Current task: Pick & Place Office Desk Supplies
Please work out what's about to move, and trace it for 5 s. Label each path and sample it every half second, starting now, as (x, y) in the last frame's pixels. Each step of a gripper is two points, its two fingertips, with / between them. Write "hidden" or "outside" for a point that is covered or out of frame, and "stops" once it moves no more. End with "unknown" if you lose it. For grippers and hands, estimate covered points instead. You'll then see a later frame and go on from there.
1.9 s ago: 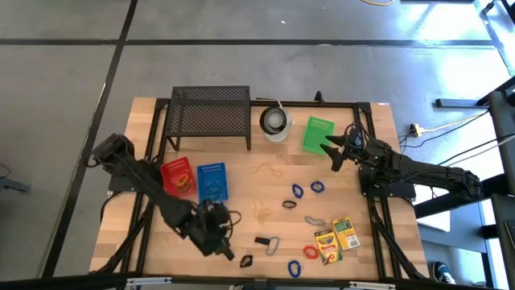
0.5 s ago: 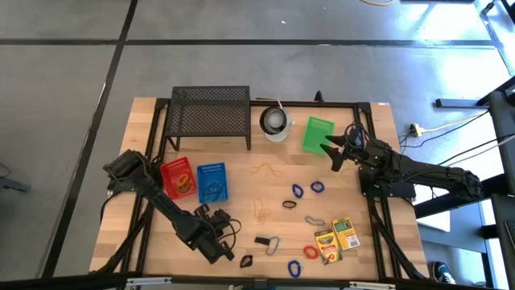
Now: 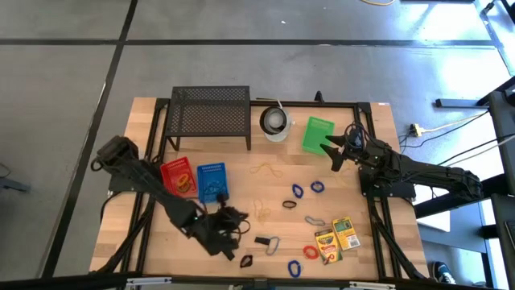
pale rubber band: hidden (277, 179) hidden hidden hidden hidden hidden hidden (215, 185) stops
robot's left gripper: (249, 215)/(249, 215) (276, 183)/(276, 183) (273, 177)/(273, 177) (244, 173)/(244, 173) (217, 173)/(217, 173) (209, 182)/(209, 182) (211, 185)/(213, 188) (234, 203)/(237, 209) (228, 242)/(228, 251) (231, 244)/(228, 253) (232, 249)/(229, 257)

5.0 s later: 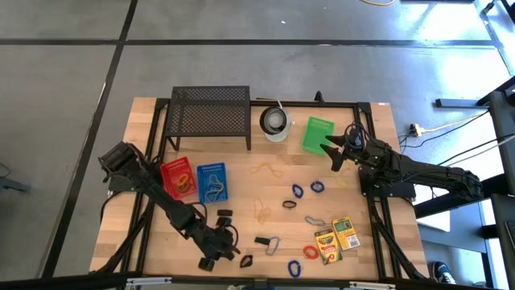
wide black elastic band: (228, 253) (228, 253) (228, 253) (228, 253) (230, 255) (235, 251) (272, 211) (281, 186) hidden hidden hidden
robot's left gripper: (232, 249)/(229, 257) (230, 250)/(226, 259) (231, 249)/(228, 258) (230, 249)/(227, 258) (231, 249)/(229, 255) (234, 250)/(233, 251) (270, 209)/(270, 209) (282, 185)/(282, 186) (256, 178)/(257, 179) (213, 184)/(213, 184) (209, 185)/(211, 187)

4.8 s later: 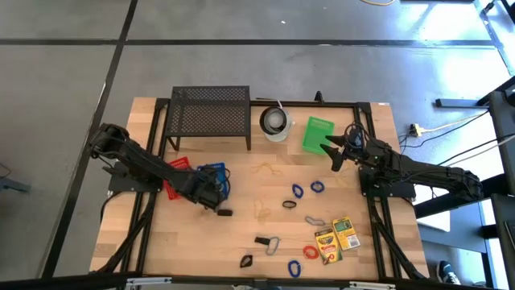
tan rubber band: (261, 211) (261, 211) (261, 211) (261, 211) (263, 209) (270, 204) (276, 198) hidden hidden hidden hidden
robot's left gripper: (210, 185)/(211, 186) (208, 184)/(213, 187) (237, 174)/(241, 181) (262, 205)/(260, 215) (260, 212)/(257, 220) (257, 215)/(257, 215) (280, 194)/(280, 194) (288, 177)/(288, 177) (253, 176)/(253, 177) (209, 180)/(209, 180) (210, 183)/(211, 184)

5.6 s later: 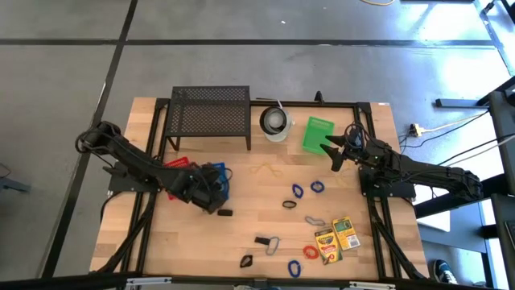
wide black elastic band: (224, 213) (224, 213) hidden hidden hidden hidden hidden hidden (273, 204) hidden hidden
robot's left gripper: (217, 179)/(222, 184) (249, 189)/(251, 197) (255, 197)/(257, 208) (243, 216)/(243, 227) (230, 213)/(229, 223) (228, 209)/(227, 219) (226, 219)/(226, 219) (257, 209)/(257, 210) (274, 203)/(274, 203) (232, 180)/(232, 180) (218, 182)/(218, 182)
robot's right gripper: (320, 145)/(326, 137) (320, 145)/(326, 137) (320, 145)/(326, 137) (320, 147)/(325, 138) (319, 147)/(324, 140) (319, 148)/(324, 140) (319, 148)/(324, 140) (318, 153)/(320, 145) (321, 159)/(320, 149) (318, 155)/(318, 146) (314, 156)/(315, 147)

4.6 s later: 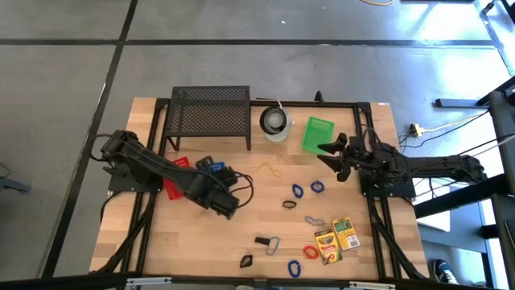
blue hair tie: (298, 191) (298, 191) (298, 191) (298, 191) (298, 191) (298, 191) (298, 191) (299, 190) (298, 190) (294, 188) (279, 177)
robot's left gripper: (224, 180)/(224, 180) (219, 182)/(219, 182) (219, 185)/(219, 186) (218, 184)/(221, 189) (220, 183)/(223, 189) (241, 178)/(243, 184) (249, 175)/(250, 183) (248, 182)/(249, 189) (248, 183)/(248, 191) (248, 183)/(248, 190) (249, 171)/(252, 179)
robot's right gripper: (317, 156)/(317, 146) (313, 156)/(314, 146) (312, 153)/(314, 144) (310, 154)/(312, 146) (309, 156)/(310, 148) (308, 171)/(312, 163) (304, 185)/(307, 174) (299, 188)/(302, 178) (297, 187)/(298, 181) (296, 188)/(296, 187) (275, 172)/(275, 171)

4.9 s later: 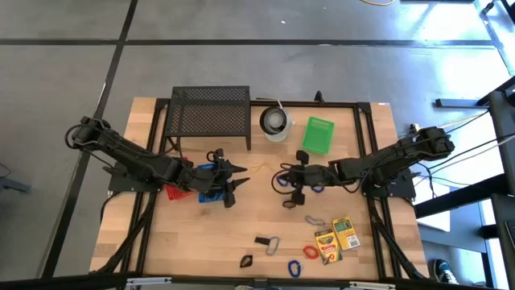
blue hair tie: (282, 180) (266, 165) (265, 167) (264, 169) (259, 168) (226, 164) (191, 172) hidden hidden hidden hidden
robot's left gripper: (248, 170)/(250, 178) (255, 165)/(260, 177) (263, 164)/(267, 176) (266, 169)/(266, 170) (264, 168)/(265, 170) (218, 164)/(218, 165) (175, 177)/(176, 177) (176, 179)/(177, 179) (180, 183)/(182, 184) (180, 182)/(183, 184) (176, 175)/(182, 180)
robot's right gripper: (279, 177)/(279, 176) (266, 163)/(266, 161) (265, 167)/(265, 166) (264, 170)/(265, 168) (270, 170)/(272, 160) (283, 179)/(285, 166) (285, 179)/(288, 168) (296, 178)/(300, 168) (296, 177)/(300, 168) (303, 178)/(308, 168) (314, 188)/(319, 181)

